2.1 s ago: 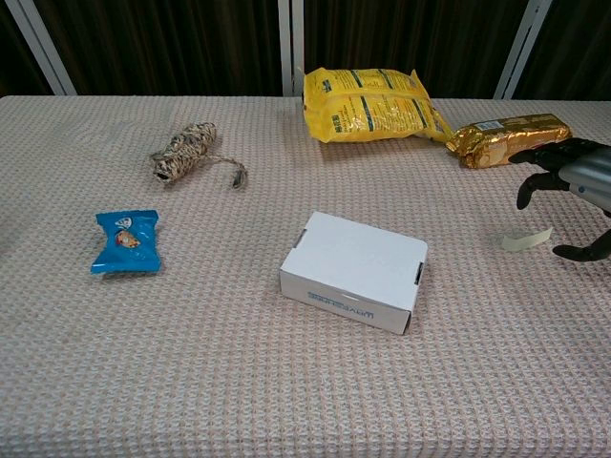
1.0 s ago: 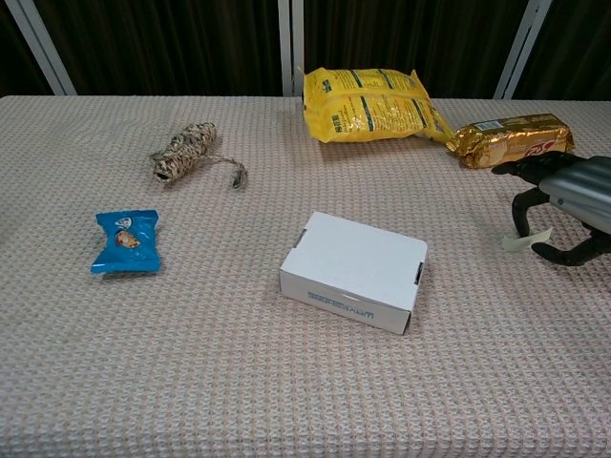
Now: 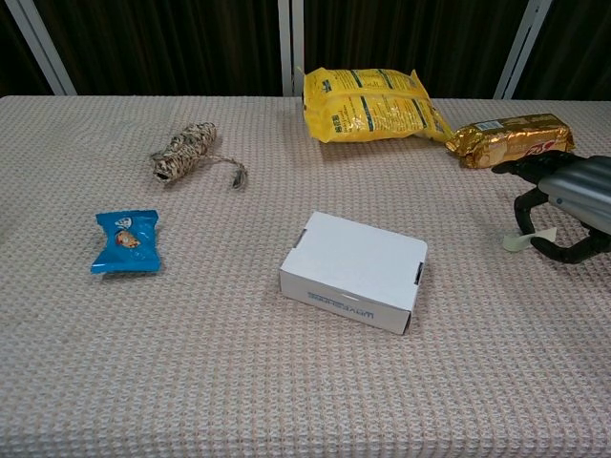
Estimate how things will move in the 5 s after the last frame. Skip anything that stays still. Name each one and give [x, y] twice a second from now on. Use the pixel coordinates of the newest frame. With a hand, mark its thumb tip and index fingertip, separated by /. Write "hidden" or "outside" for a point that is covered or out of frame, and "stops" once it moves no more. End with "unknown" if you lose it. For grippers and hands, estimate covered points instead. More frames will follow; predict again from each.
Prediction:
pale green sticky note: [529, 239] [497, 207] [399, 211] [369, 227] [364, 234] [363, 239] [373, 245] stops
five-fingered robot hand: [533, 240]/[530, 234] [500, 208]/[498, 202] [405, 210]/[402, 204] [375, 224]/[371, 219] [374, 236]/[366, 226] [380, 245]/[362, 230] [390, 250]/[370, 232] [390, 254]/[367, 230] [384, 245]/[372, 243] [375, 250]/[366, 252] [366, 262]/[360, 264]

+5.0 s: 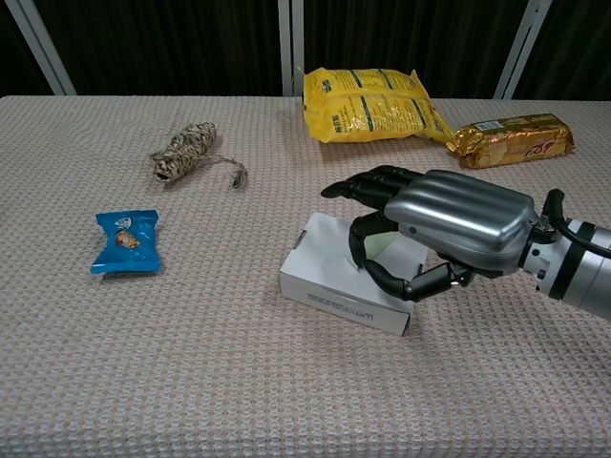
five-fingered robot hand: [366, 262]/[360, 265] [362, 254]/[354, 258] [359, 263]/[351, 266] [359, 267]/[351, 270] [355, 256]/[348, 260] [350, 258]/[343, 261] [348, 262]/[341, 266] [356, 249]/[347, 252] [358, 261]/[350, 264] [361, 261]/[351, 264] [367, 255]/[357, 258]

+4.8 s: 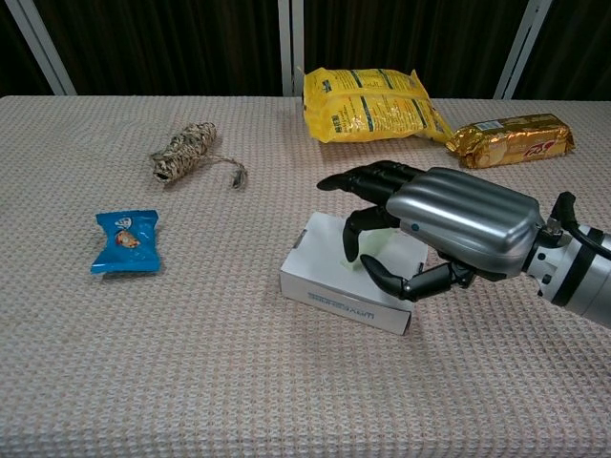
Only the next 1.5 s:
five-fingered robot hand: [363, 257]/[351, 260] [374, 252]/[365, 257] [383, 228]/[367, 229] outside

